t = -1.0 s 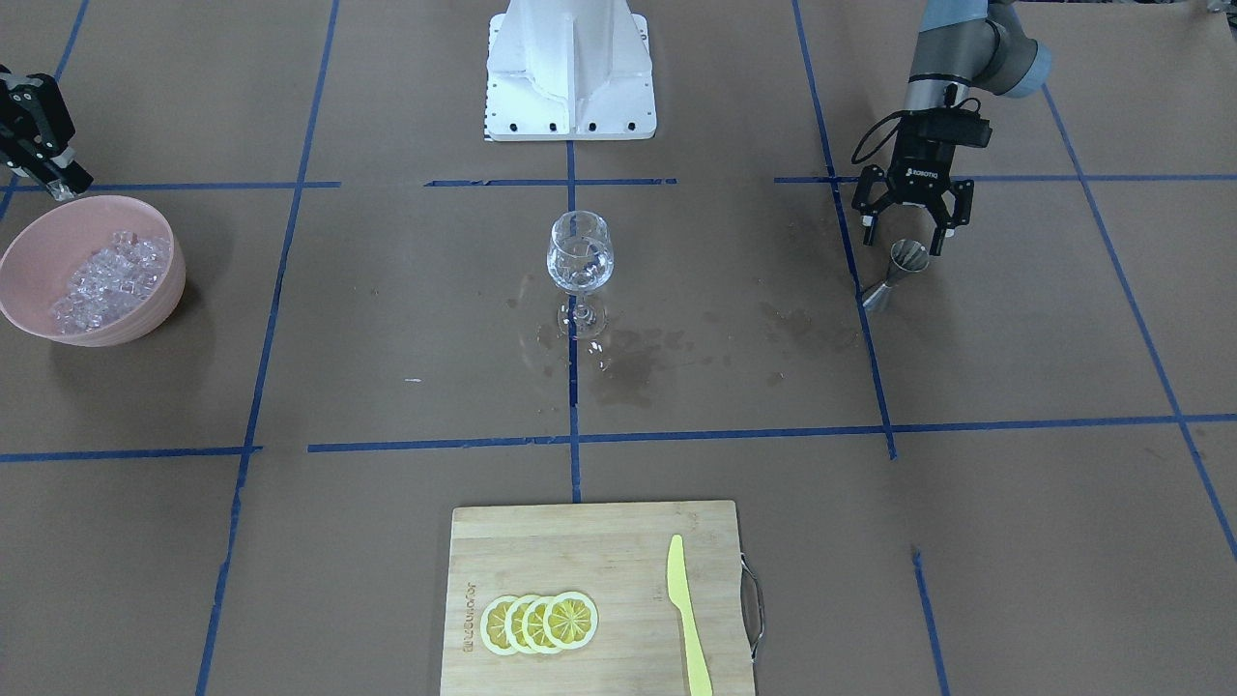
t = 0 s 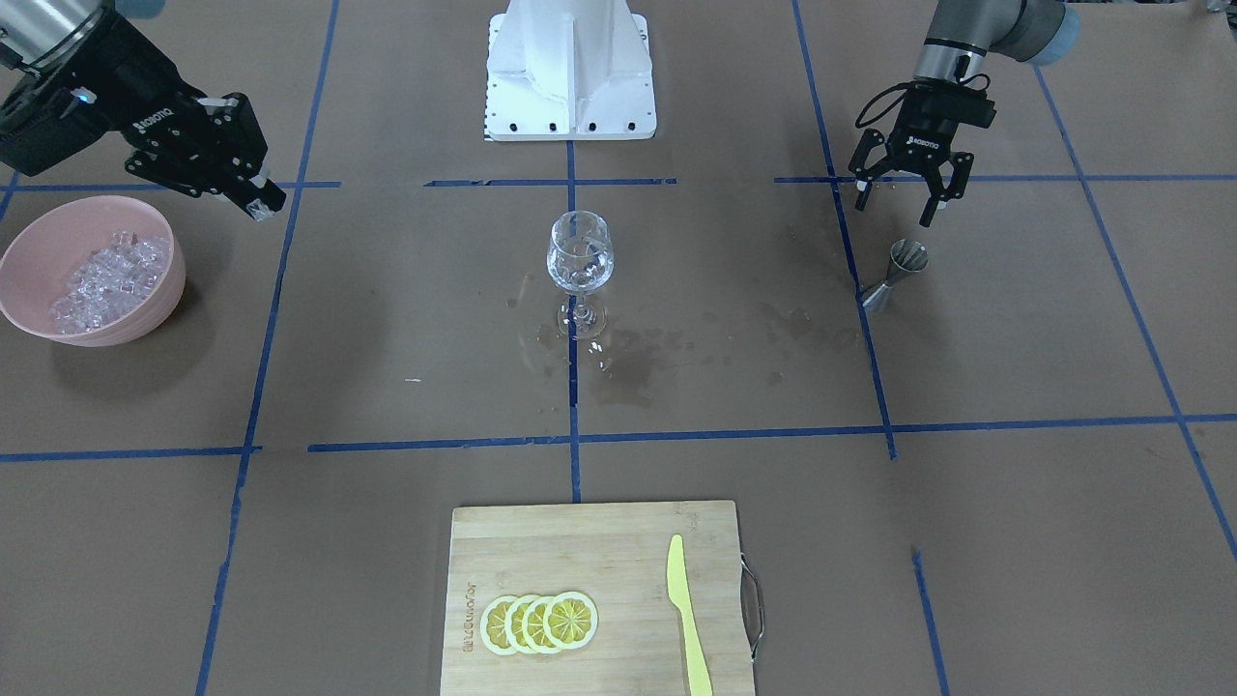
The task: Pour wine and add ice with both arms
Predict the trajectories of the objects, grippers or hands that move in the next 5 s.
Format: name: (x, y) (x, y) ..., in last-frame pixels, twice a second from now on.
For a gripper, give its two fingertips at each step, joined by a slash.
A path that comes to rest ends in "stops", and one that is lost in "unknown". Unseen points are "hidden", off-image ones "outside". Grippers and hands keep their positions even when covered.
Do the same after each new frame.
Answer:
clear ice cube: (261, 207) (355, 206) (450, 205) (514, 208) (547, 215) (579, 222) (580, 222) (580, 232) (580, 249) (580, 265) (580, 265)
robot's left gripper: (920, 227)/(860, 211) (915, 197)/(855, 181) (915, 173)/(854, 158) (917, 138)/(853, 125) (969, 121)/(897, 104) (1051, 116)/(966, 100) (1098, 114)/(999, 102) (1131, 115)/(1026, 104) (1200, 131)/(1087, 120) outside/(1173, 160) outside
robot's right gripper: (282, 207)/(267, 213) (360, 222)/(344, 229) (469, 203)/(453, 210) (549, 200)/(533, 206) (593, 213)/(576, 219) (598, 217)/(581, 223) (597, 216)/(581, 221) (604, 215)/(567, 227) (604, 187)/(529, 209) (530, 183)/(447, 196) (363, 226)/(263, 236)

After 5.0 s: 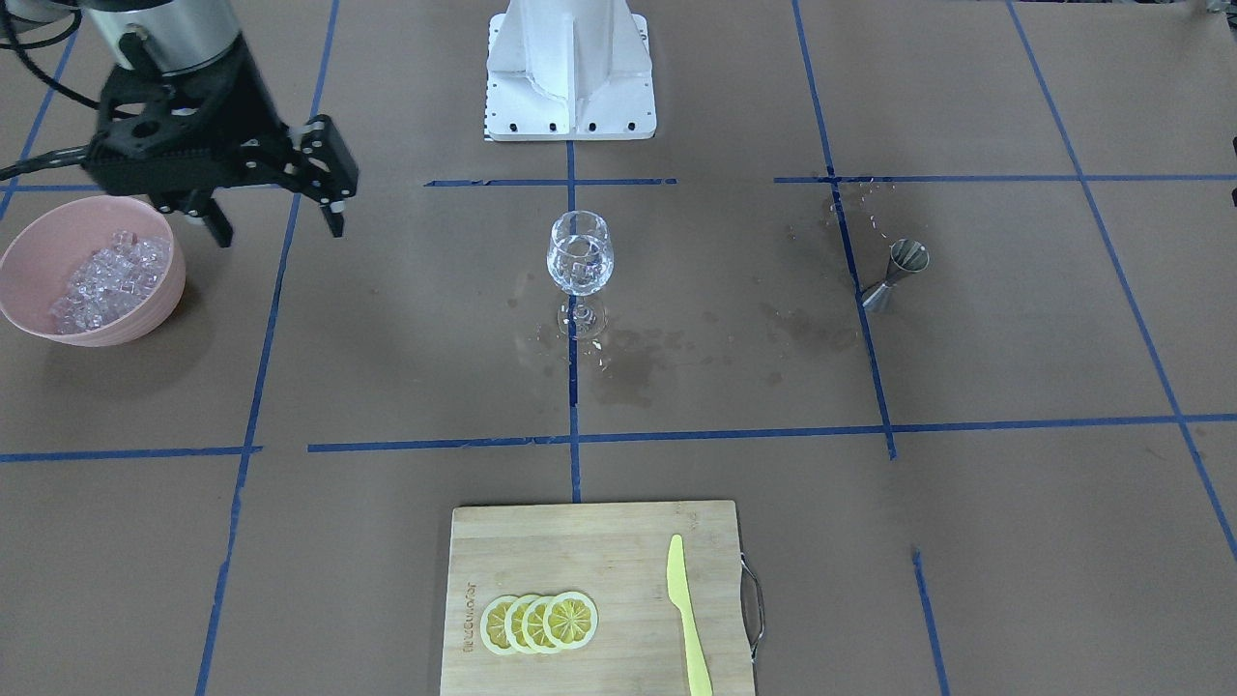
robot's right gripper: (351, 229)/(250, 239) (105, 265)/outside outside outside outside outside stops

